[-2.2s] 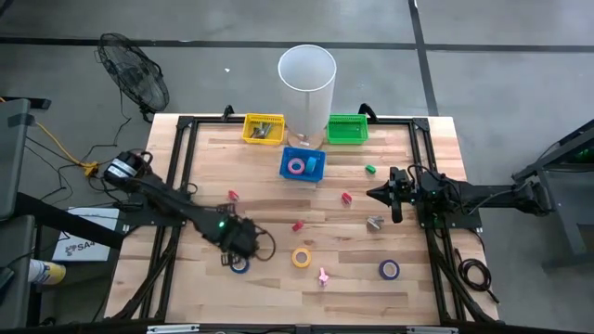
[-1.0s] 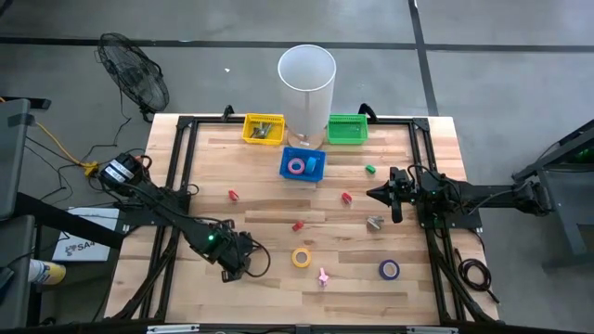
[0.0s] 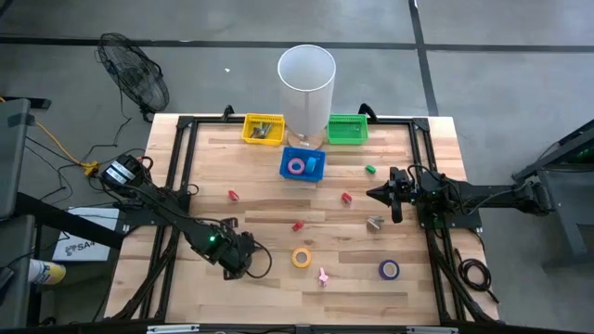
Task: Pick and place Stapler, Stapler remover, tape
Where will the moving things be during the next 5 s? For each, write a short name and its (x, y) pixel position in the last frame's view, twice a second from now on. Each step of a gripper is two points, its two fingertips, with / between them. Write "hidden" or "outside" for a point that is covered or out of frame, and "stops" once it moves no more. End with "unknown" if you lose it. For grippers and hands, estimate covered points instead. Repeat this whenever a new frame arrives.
robot's left gripper: (243, 248)/(243, 249) (272, 207)/(272, 208) (292, 162)/(293, 162) (290, 156)/(290, 157) (291, 156)/(291, 157) (292, 157)/(292, 158) (292, 155)/(293, 155) (291, 156)/(292, 157) (292, 157)/(292, 158) (291, 156)/(293, 160) (286, 152)/(289, 157)

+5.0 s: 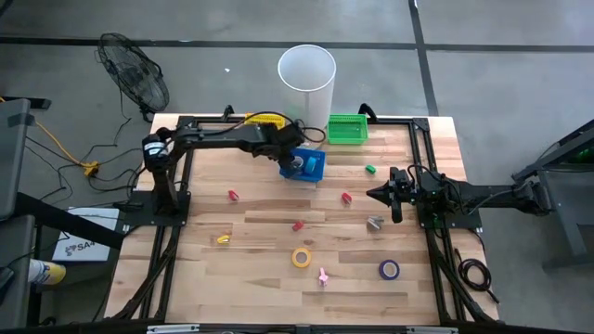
robot's left gripper: (286, 152)/(289, 157) (286, 175)/(288, 181) (288, 212)/(289, 218) (295, 229)/(295, 236) (298, 239)/(299, 246) (298, 239)/(298, 253) (302, 242)/(302, 255) (301, 244)/(300, 253) (298, 243)/(298, 244) (300, 183)/(301, 183) (290, 147)/(291, 148)

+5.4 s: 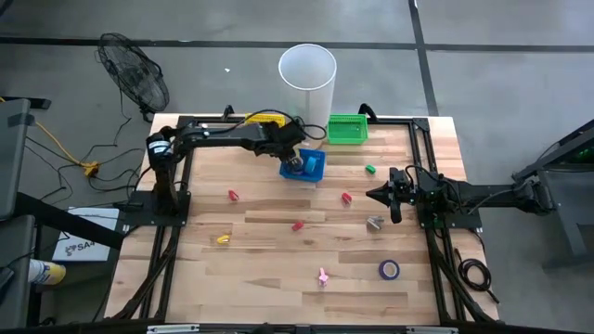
robot's left gripper: (287, 148)/(288, 149) (292, 150)/(292, 151) (293, 152)/(294, 154) (285, 151)/(290, 158) (262, 165)/(265, 173) (264, 190)/(267, 199) (247, 197)/(250, 206) (256, 205)/(257, 215) (242, 208)/(243, 217) (223, 228)/(224, 236) (219, 232)/(220, 242)

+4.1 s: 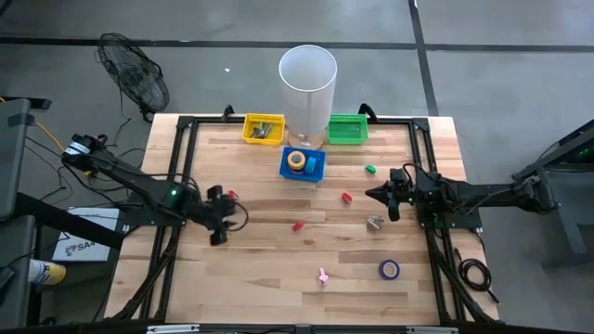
robot's left gripper: (236, 214)/(237, 223) (221, 230)/(222, 238) (219, 231)/(220, 243) (216, 231)/(218, 245) (217, 230)/(219, 244) (220, 229)/(222, 243) (220, 229)/(222, 242) (220, 232)/(221, 239) (221, 231)/(221, 238) (223, 229)/(222, 236) (227, 228)/(225, 235)

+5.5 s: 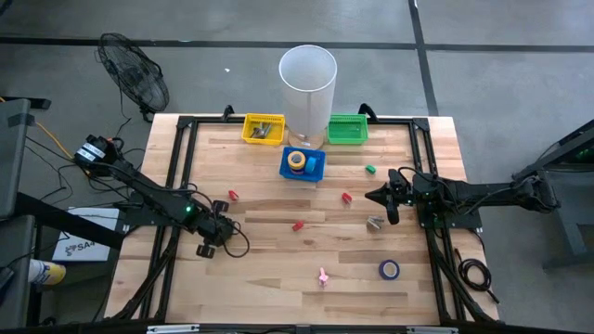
small yellow stapler: hidden hidden (261, 201) (267, 196) (272, 188) (274, 181) stops
robot's left gripper: (226, 230)/(225, 236) (231, 234)/(231, 236) (257, 206)/(258, 208) (268, 199)/(269, 200) (272, 178)/(273, 179) stops
robot's right gripper: (365, 197)/(365, 197) (365, 197)/(365, 197) (363, 191)/(363, 191) (354, 193)/(354, 193) (326, 192)/(328, 186) (285, 192)/(290, 182) (273, 188)/(279, 179) (274, 184)/(279, 176) (272, 186)/(276, 178) stops

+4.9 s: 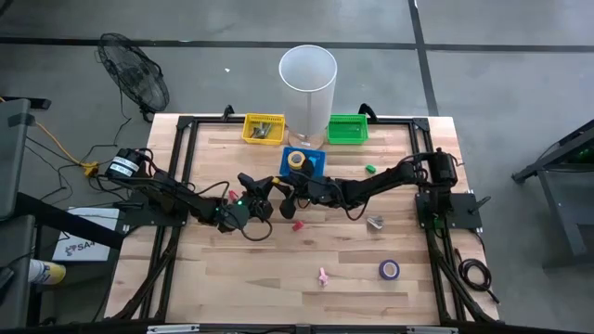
small yellow stapler: (275, 181) (275, 181) (276, 179) (291, 171) (309, 163) hidden hidden hidden hidden hidden hidden
robot's left gripper: (274, 179)/(274, 180) (274, 179)/(275, 181) (272, 177)/(274, 182) (266, 172)/(268, 177) (267, 173)/(269, 178) (268, 174)/(270, 179) (269, 175)/(271, 180) (269, 175)/(271, 180) (269, 175)/(271, 180) (271, 177)/(273, 182) (270, 198)/(270, 206)
robot's right gripper: (273, 184)/(275, 180) (273, 185)/(275, 181) (274, 184)/(275, 180) (292, 171)/(295, 168) (329, 154)/(332, 152) (348, 136)/(351, 134) (353, 132)/(357, 129) (351, 134)/(358, 130) (362, 144)/(369, 139) (367, 162)/(373, 157) (373, 172)/(378, 166)

